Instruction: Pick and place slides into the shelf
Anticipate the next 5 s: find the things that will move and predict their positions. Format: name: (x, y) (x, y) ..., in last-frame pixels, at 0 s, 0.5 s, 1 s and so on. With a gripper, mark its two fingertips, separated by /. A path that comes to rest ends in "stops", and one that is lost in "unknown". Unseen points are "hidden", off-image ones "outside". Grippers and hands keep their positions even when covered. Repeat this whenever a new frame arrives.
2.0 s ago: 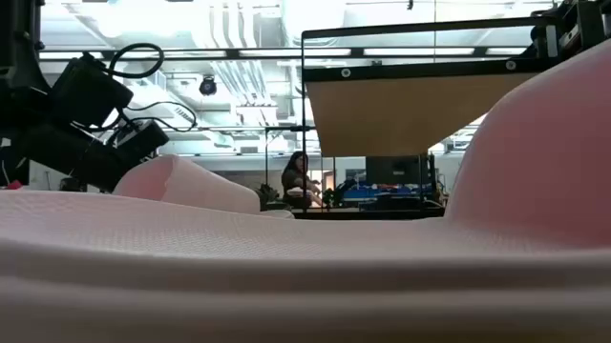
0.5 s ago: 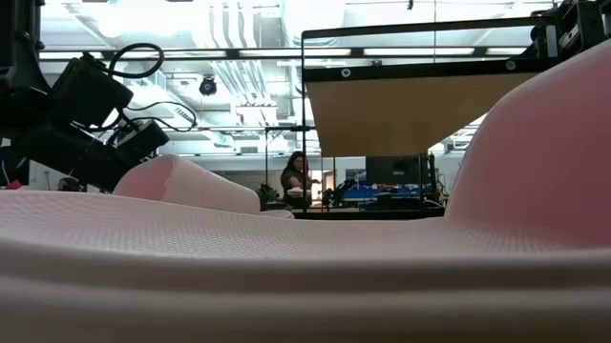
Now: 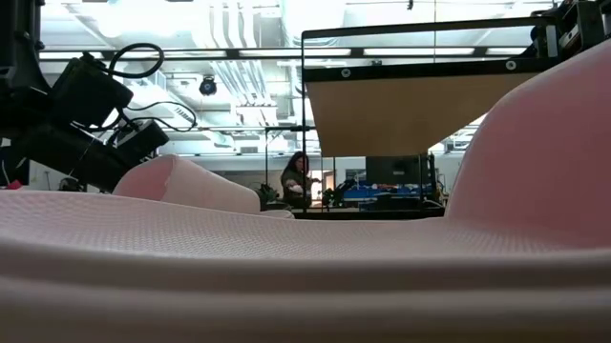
robot's left gripper: (190, 208)/(190, 208) (190, 208)/(190, 208) (190, 208)/(190, 208) (191, 207)/(191, 207) (197, 203)/(197, 203) (197, 203)/(197, 203) (197, 203)/(197, 203) (197, 203)/(197, 203) (198, 202)/(198, 202) (198, 202)/(198, 202) (208, 195)/(208, 195)

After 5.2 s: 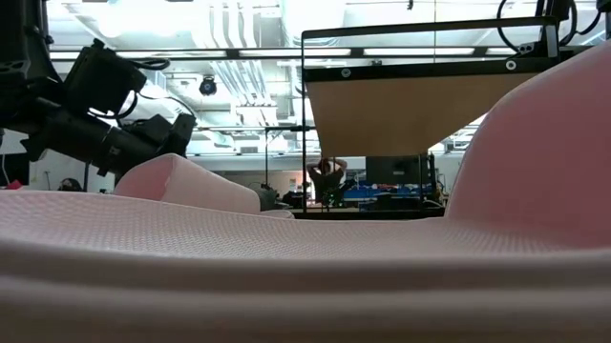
robot's left gripper: (212, 193)/(212, 193) (213, 194)/(213, 194) (228, 174)/(228, 174) (225, 98)/(225, 98) (219, 20)/(219, 20) (218, 3)/(218, 3) outside outside outside stops
robot's right gripper: (467, 95)/(467, 95) (467, 95)/(467, 95) (468, 92)/(468, 92) (474, 55)/(474, 55) (469, 2)/(469, 2) outside outside outside outside outside outside

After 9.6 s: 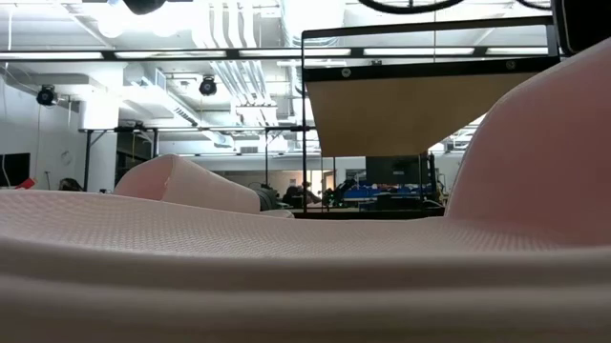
pink slide sandal: (334, 246) (334, 246) (334, 246) (326, 247) (320, 251) (311, 248) (308, 251) (307, 253) (306, 251) (309, 243) (315, 221)

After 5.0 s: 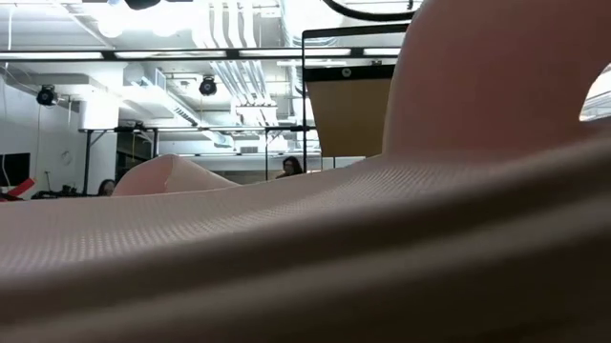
pink slide sandal: (315, 221) (313, 161) (310, 100) (309, 68) (307, 37) (305, 5) (289, 5) (290, 4) (328, 12) (381, 28) (396, 43)
robot's right gripper: outside outside outside outside outside outside outside outside outside (439, 8)/(439, 9) (443, 26)/(443, 26)

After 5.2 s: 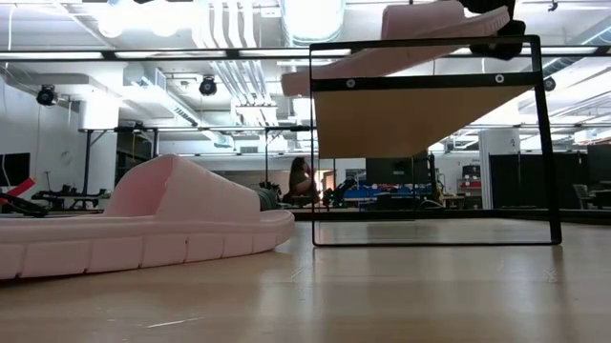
pink slide sandal: (399, 49) (405, 56) (411, 62) stops
robot's right gripper: (445, 26)/(445, 26) (457, 42)/(457, 42) (467, 59)/(467, 59) (469, 75)/(469, 75) (470, 74)/(470, 74) (470, 66)/(470, 77) (480, 41)/(480, 67) outside/(461, 15) stops

